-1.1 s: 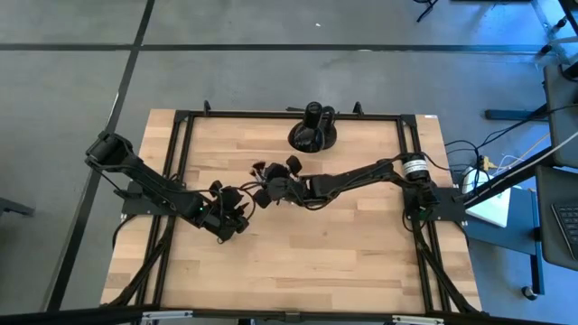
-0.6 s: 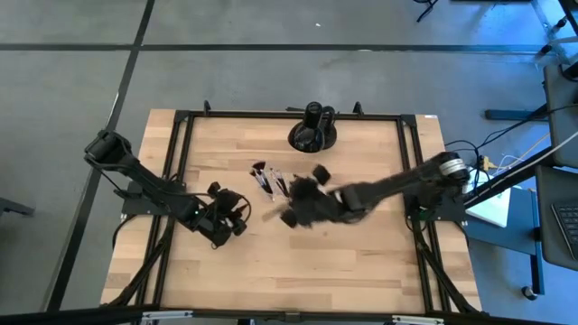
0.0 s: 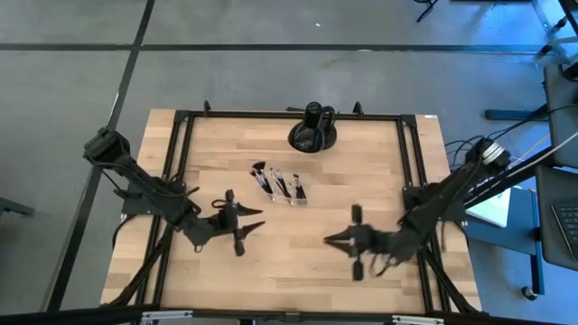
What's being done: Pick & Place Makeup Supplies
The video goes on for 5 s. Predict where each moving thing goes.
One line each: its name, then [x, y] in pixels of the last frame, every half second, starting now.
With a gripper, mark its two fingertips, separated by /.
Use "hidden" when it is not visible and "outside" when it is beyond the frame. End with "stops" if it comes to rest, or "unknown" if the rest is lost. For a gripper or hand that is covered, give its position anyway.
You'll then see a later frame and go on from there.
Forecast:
robot's left gripper: [263, 212]/[265, 221] [277, 171]/[279, 180] [275, 149]/[276, 157] [251, 147]/[254, 155] [243, 149]/[245, 156] [238, 152]/[241, 159] [233, 155]/[235, 162] [230, 161]/[232, 168] stops
robot's right gripper: [323, 241]/[323, 239] [365, 194]/[365, 192] [379, 177]/[379, 175] [372, 180]/[372, 178] [365, 182]/[365, 180] [359, 187]/[359, 185] [359, 187]/[359, 186] [359, 187]/[359, 186] [358, 190]/[358, 189] [358, 185]/[358, 183] [358, 185]/[358, 183]

